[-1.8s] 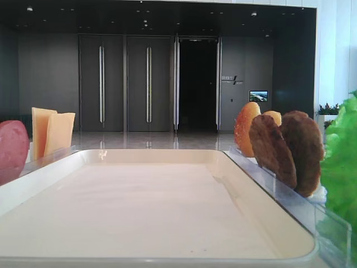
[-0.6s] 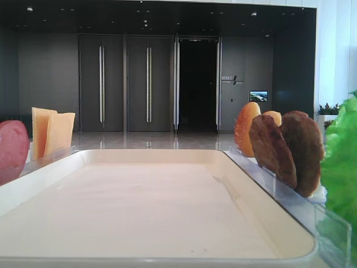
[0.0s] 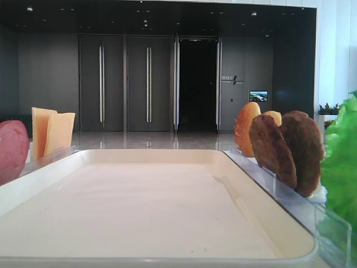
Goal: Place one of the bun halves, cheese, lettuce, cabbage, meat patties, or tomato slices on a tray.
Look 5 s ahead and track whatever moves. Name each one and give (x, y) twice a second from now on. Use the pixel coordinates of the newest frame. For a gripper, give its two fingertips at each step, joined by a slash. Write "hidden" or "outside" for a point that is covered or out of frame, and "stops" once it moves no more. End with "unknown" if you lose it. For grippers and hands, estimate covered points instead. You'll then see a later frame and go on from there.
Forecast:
flat toasted bun half: hidden hidden hidden hidden hidden (40, 40) (145, 6) (158, 22) (142, 82) (138, 121) (145, 161)
robot's left gripper: outside outside outside outside outside (9, 13)/(23, 6) outside (119, 12)/outside (139, 84)/(149, 72) (133, 123)/(144, 111) (145, 168)/(155, 157)

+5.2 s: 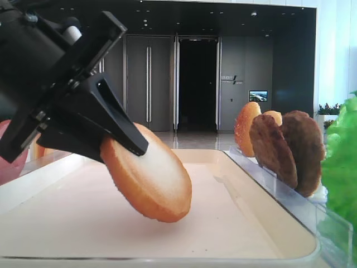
flat toasted bun half: (147, 173) (140, 177) (139, 178) (137, 179) (135, 181) (127, 191) (116, 216) stops
robot's left gripper: (144, 168)/(154, 157) (137, 173)/(148, 163) (137, 173)/(148, 163) (135, 175)/(146, 164) (122, 188)/(152, 160) (93, 187)/(135, 153) (55, 187)/(102, 157) (41, 87)/(84, 58) outside outside outside

